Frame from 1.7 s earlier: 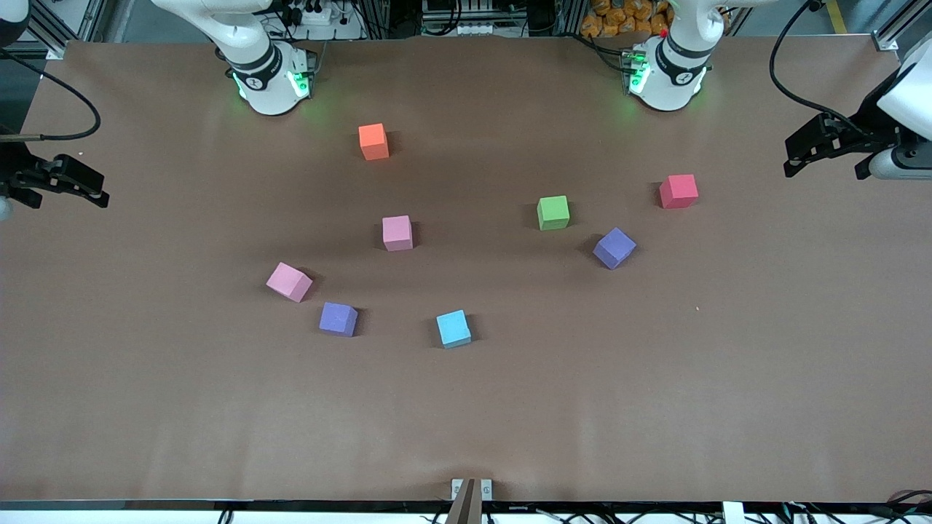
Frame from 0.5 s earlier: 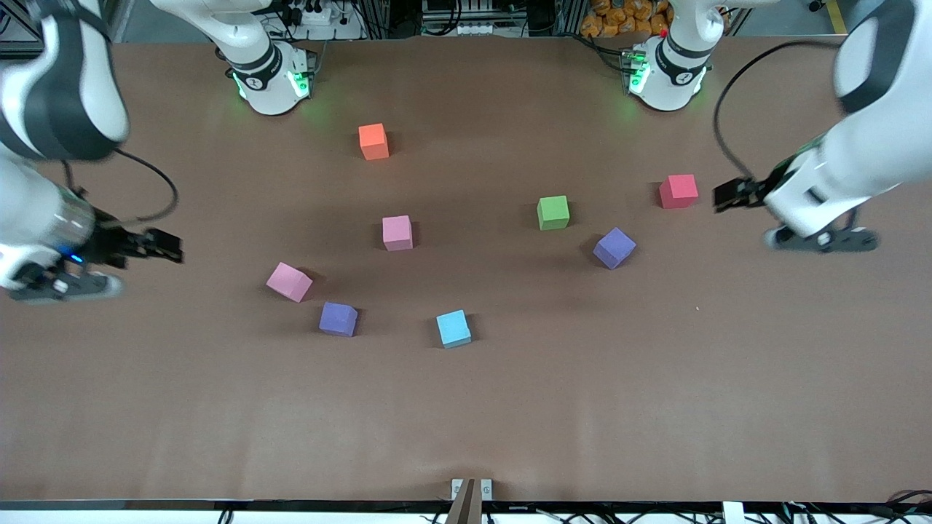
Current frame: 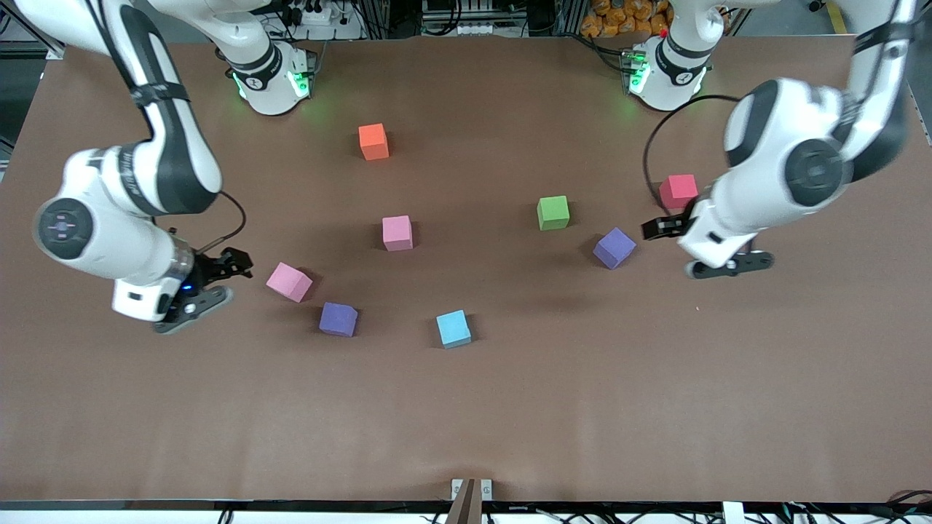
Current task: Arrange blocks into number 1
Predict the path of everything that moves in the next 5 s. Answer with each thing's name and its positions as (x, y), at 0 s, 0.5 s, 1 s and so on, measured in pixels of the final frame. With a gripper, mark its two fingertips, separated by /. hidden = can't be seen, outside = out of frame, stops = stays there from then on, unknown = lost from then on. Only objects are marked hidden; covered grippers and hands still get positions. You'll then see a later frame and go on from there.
purple block: (615, 247) (615, 247) (615, 247) (615, 247) (615, 248) (615, 249) (615, 249) hidden hidden (454, 143) (447, 127)
pink block: (288, 282) (288, 282) (288, 282) (288, 282) (288, 282) (288, 282) (288, 282) (290, 284) (291, 287) (274, 289) (270, 259)
robot's left gripper: (650, 236)/(696, 229) (636, 229)/(674, 213) (636, 235)/(666, 212) (609, 251)/(634, 226) (603, 257)/(626, 232) (599, 257)/(623, 232) (601, 255)/(617, 239) (589, 242)/(607, 227) (510, 191)/(532, 180) (447, 137)/(469, 132) (434, 118)/(455, 117)
robot's right gripper: (206, 296)/(247, 274) (244, 290)/(278, 262) (259, 288)/(290, 260) (265, 296)/(293, 267) (268, 298)/(295, 269) (272, 299)/(299, 270) (276, 299)/(303, 271) (277, 298)/(301, 272) (280, 295)/(297, 278) (260, 296)/(282, 284) (257, 252)/(283, 253)

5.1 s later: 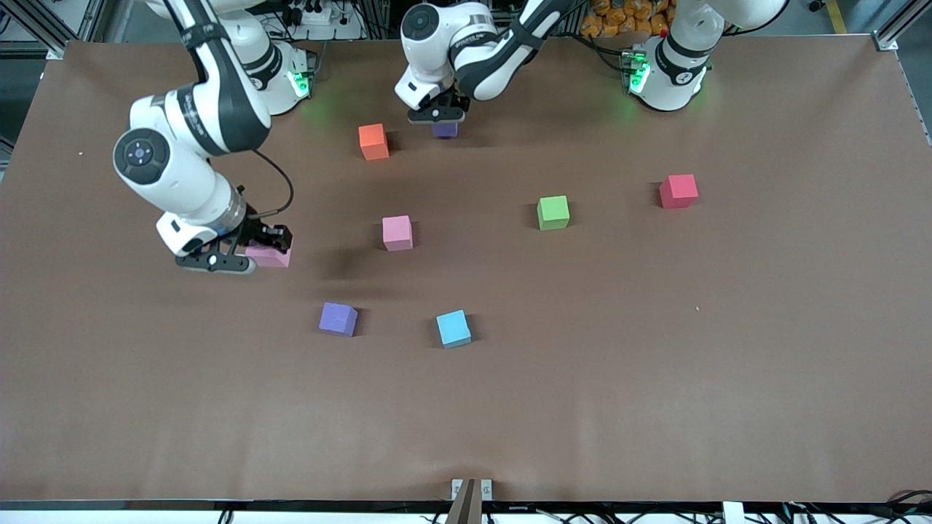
purple block: (446, 125) (444, 112) (445, 110) (446, 108) (446, 108) (446, 108) (446, 108) hidden hidden hidden (444, 102)
pink block: (269, 255) (290, 235) (320, 221) (358, 199) (413, 163) (436, 150) (438, 142) (442, 134) (442, 130) (442, 126) (441, 123)
robot's left gripper: (433, 115)/(454, 114) (432, 103)/(457, 103) (430, 109)/(464, 107) (466, 171)/(504, 162) (514, 200)/(552, 195) (536, 212)/(575, 208) (530, 217)/(567, 209) (530, 215)/(566, 207) (532, 216)/(568, 208) (538, 217)/(564, 211) (534, 218)/(557, 212)
robot's right gripper: (258, 248)/(284, 250) (278, 227)/(304, 232) (283, 226)/(309, 229) (348, 191)/(373, 194) (412, 152)/(436, 153) (427, 145)/(449, 147) (427, 137)/(448, 139) (432, 131)/(453, 133) (433, 126)/(454, 127) (426, 126)/(458, 128) (414, 143)/(450, 147)

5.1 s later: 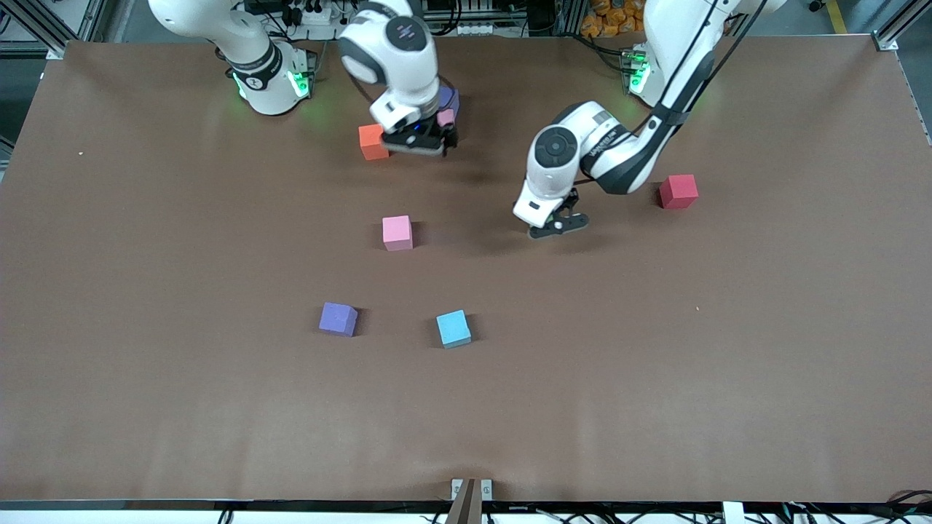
green block: hidden hidden (443, 170) (444, 154) (444, 150) (443, 147) (443, 146) (443, 148) hidden hidden (443, 143)
purple block: (338, 319) (338, 319) (338, 319) (338, 319) (337, 319) (337, 320) (329, 323) (309, 296) (344, 255) (399, 206) (437, 173)
robot's left gripper: (531, 218)/(554, 212) (470, 188)/(493, 183) (430, 164)/(453, 162) (432, 149)/(454, 146) (431, 143)/(452, 140) (432, 143)/(453, 141) (430, 141)/(451, 139) (422, 144)/(456, 140) (438, 194)/(474, 184) (474, 250)/(511, 234) (525, 278)/(563, 259)
robot's right gripper: (407, 148)/(444, 153) (339, 219)/(378, 224) (312, 292)/(350, 301) (300, 326)/(337, 332) (311, 327)/(348, 332) (319, 326)/(349, 330) (317, 330)/(340, 333) (295, 304)/(319, 307) (301, 264)/(325, 267) (397, 205)/(421, 206) (426, 170)/(449, 171)

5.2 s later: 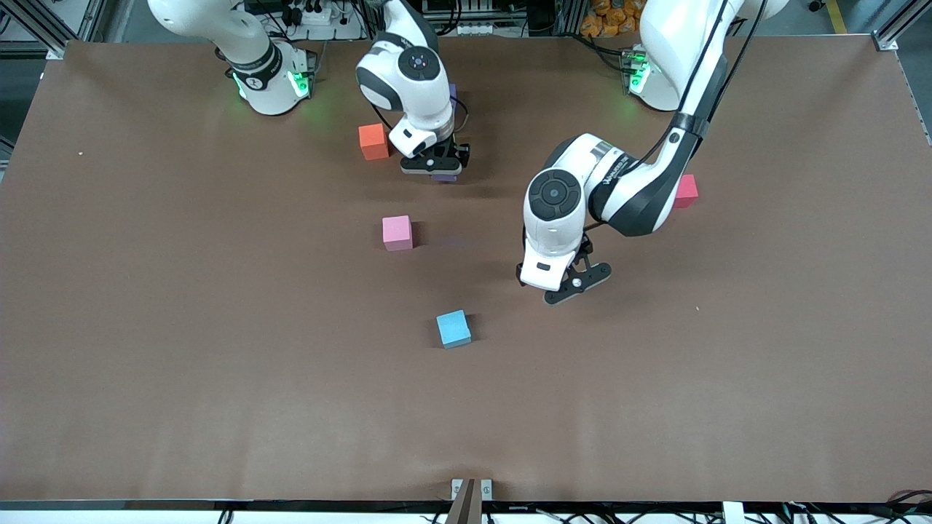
robot's left gripper: (534, 281)/(572, 262) (534, 280)/(572, 261) (534, 280)/(571, 260) (534, 279)/(571, 260) (534, 279)/(571, 260) (534, 279)/(571, 259) (519, 271)/(557, 253) (485, 256)/(523, 241) (456, 255)/(495, 242) (405, 235)/(444, 230) (383, 218)/(421, 216)
robot's right gripper: (432, 172)/(454, 173) (434, 175)/(454, 176) (436, 173)/(456, 173) (437, 169)/(458, 169) (434, 169)/(456, 169) (426, 176)/(461, 178) (374, 225)/(410, 232) (264, 273)/(308, 278) (183, 265)/(234, 268) (146, 254)/(201, 255) (96, 244)/(152, 242)

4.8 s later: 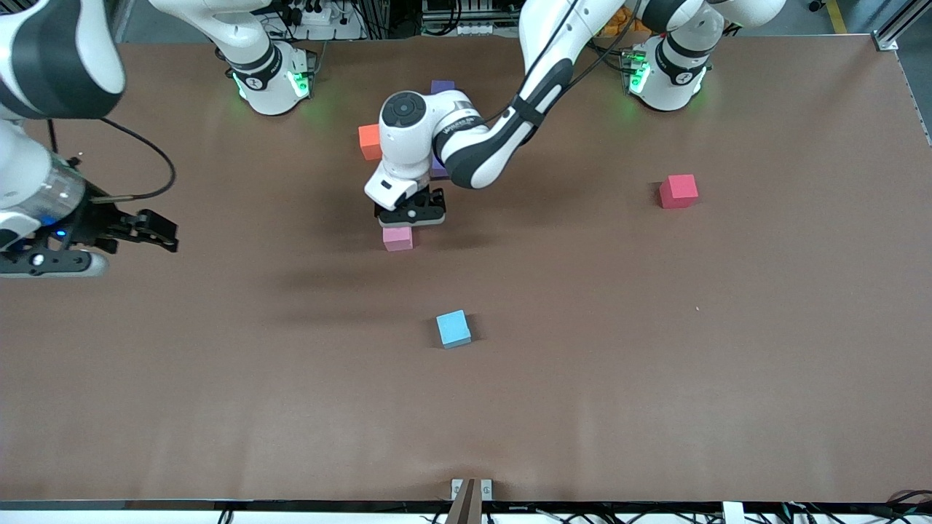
pink block: (398, 233) (398, 233) (398, 233) (398, 233) (403, 233) (417, 229) (432, 218) (440, 205) (442, 202) (438, 196) (436, 191)
robot's left gripper: (389, 221)/(428, 218) (382, 218)/(419, 217) (377, 223)/(414, 222) (379, 230)/(416, 228) (385, 232)/(409, 230) (405, 231)/(428, 226) (419, 211)/(442, 209) (428, 198)/(452, 197) (429, 197)/(452, 197) (425, 192)/(447, 193) (424, 186)/(446, 187)
robot's right gripper: (116, 248)/(172, 247) (90, 238)/(147, 236) (89, 238)/(146, 236) (84, 237)/(141, 236) (85, 237)/(142, 236) (75, 236)/(132, 236) stops

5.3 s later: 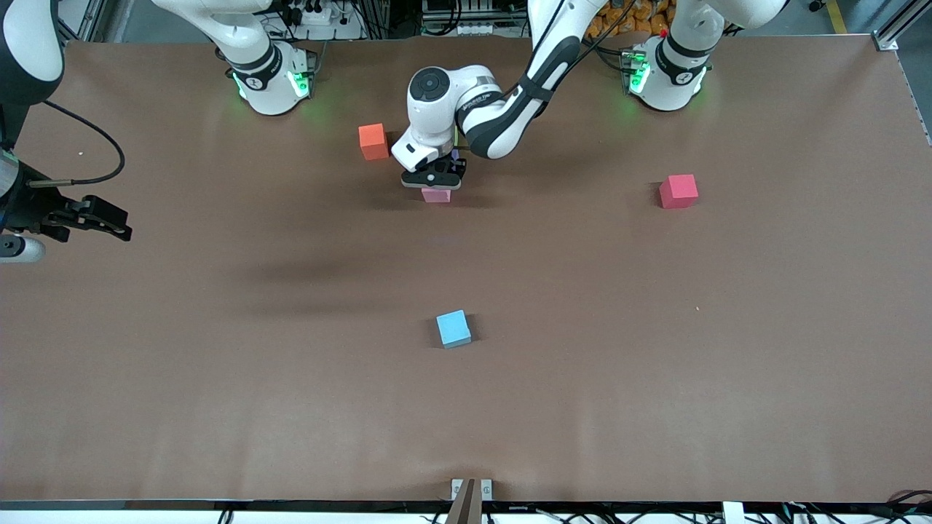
robot's left gripper: (424, 182)/(446, 183) (425, 176)/(447, 178) (424, 172)/(453, 174) (421, 173)/(458, 173) (450, 209)/(491, 201) (518, 254)/(560, 239) (617, 282)/(660, 262) (714, 282)/(759, 262) (748, 253)/(793, 232) (747, 229)/(790, 208) (782, 233)/(837, 224)

